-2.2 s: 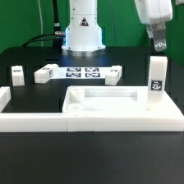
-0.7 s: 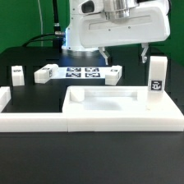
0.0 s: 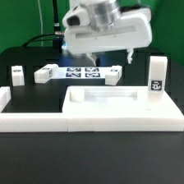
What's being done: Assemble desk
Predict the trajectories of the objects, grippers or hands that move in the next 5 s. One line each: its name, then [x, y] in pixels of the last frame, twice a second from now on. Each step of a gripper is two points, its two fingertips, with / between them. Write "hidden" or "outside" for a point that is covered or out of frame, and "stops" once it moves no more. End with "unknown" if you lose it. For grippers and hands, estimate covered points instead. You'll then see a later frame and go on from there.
white desk leg: [114, 75] [114, 75] [114, 75] [114, 75] [114, 75] [113, 73] [109, 65] [104, 57] [96, 43] [90, 41] [72, 41]
gripper: [100, 66]/[125, 64] [100, 68]/[124, 66] [98, 72]/[121, 72] [102, 76]/[123, 78] [107, 77]/[117, 77] [108, 77]/[117, 77] [96, 58]/[106, 57] [97, 52]/[108, 51] [86, 31]/[99, 29] [82, 31]/[96, 29] [66, 23]/[81, 23]

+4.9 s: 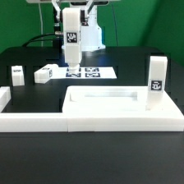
white desk leg: [72, 40] [70, 48] [69, 54] [68, 60] [71, 70] [75, 75] [75, 79] [72, 80] stops
gripper: [65, 21]/[80, 21] [63, 28]/[78, 28] [65, 33]/[80, 33] [63, 39]/[79, 39] [64, 55]/[80, 56] [71, 59]/[87, 59] [68, 64]/[83, 65] [65, 64]/[85, 65] [58, 64]/[91, 66] [54, 57]/[87, 55] [61, 69]/[93, 64]

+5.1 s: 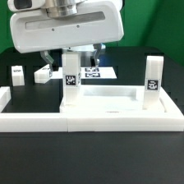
white desk leg: [72, 80] [72, 80] [73, 81] [76, 82] [76, 82] [76, 82] [76, 82] [75, 82] [75, 83] [76, 83] [76, 83]
white desk leg: [153, 83] [153, 83] [156, 83] stops
gripper: [59, 70]/[91, 66] [63, 70]/[86, 68] [69, 71]/[81, 72] [79, 72]/[79, 75] [73, 69]/[86, 73] [66, 71]/[92, 71] [68, 71]/[89, 69] [70, 70]/[82, 71] [73, 70]/[75, 73] [70, 69]/[88, 73] [64, 71]/[92, 71]

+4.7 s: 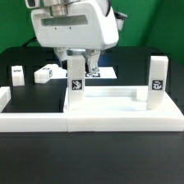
gripper: [68, 69]/[90, 72] [63, 73]/[97, 71] [71, 74]/[92, 72] [67, 74]/[80, 75] [70, 72]/[72, 75] [67, 71]/[83, 74] [62, 73]/[92, 73] [62, 75]/[95, 71] [68, 74]/[83, 74] [72, 73]/[77, 76] [74, 73]/[76, 77]

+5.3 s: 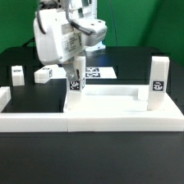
white desk leg: [158, 84] [158, 84] [157, 83] [157, 83] [157, 83] [157, 83] [157, 83] [157, 83] [157, 82] [156, 81] [155, 80]
gripper: [79, 75]/[75, 79] [80, 75]/[74, 79] [90, 57]/[78, 63] [92, 54]/[81, 60] [109, 51]/[109, 57] [111, 55]/[112, 62] [107, 79]/[108, 87] [103, 81]/[105, 89] [100, 83]/[102, 91] [94, 88]/[95, 94] [94, 90]/[94, 91]

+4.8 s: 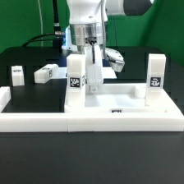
white desk leg: [76, 81] [76, 81] [79, 80] [93, 77] [101, 72] [113, 70] [120, 68] [124, 66] [129, 65] [145, 70] [144, 70]
white desk top: [115, 100] [115, 100] [113, 99] [103, 95] [90, 93] [87, 89] [85, 88] [85, 89] [88, 91] [110, 100] [108, 99]
white desk leg: [155, 80] [155, 80] [153, 78] [144, 68] [122, 62] [93, 59] [68, 58] [63, 60] [67, 62] [77, 69] [77, 69]
gripper: [94, 90]/[95, 92] [93, 90]/[94, 91] [93, 90]/[93, 91] [68, 89]/[69, 89] [64, 89]/[66, 89] [54, 92]/[56, 92] [65, 93]/[68, 93] [93, 97]/[94, 97] [98, 98]/[99, 98] [127, 110]/[127, 110] [125, 109]/[125, 109]

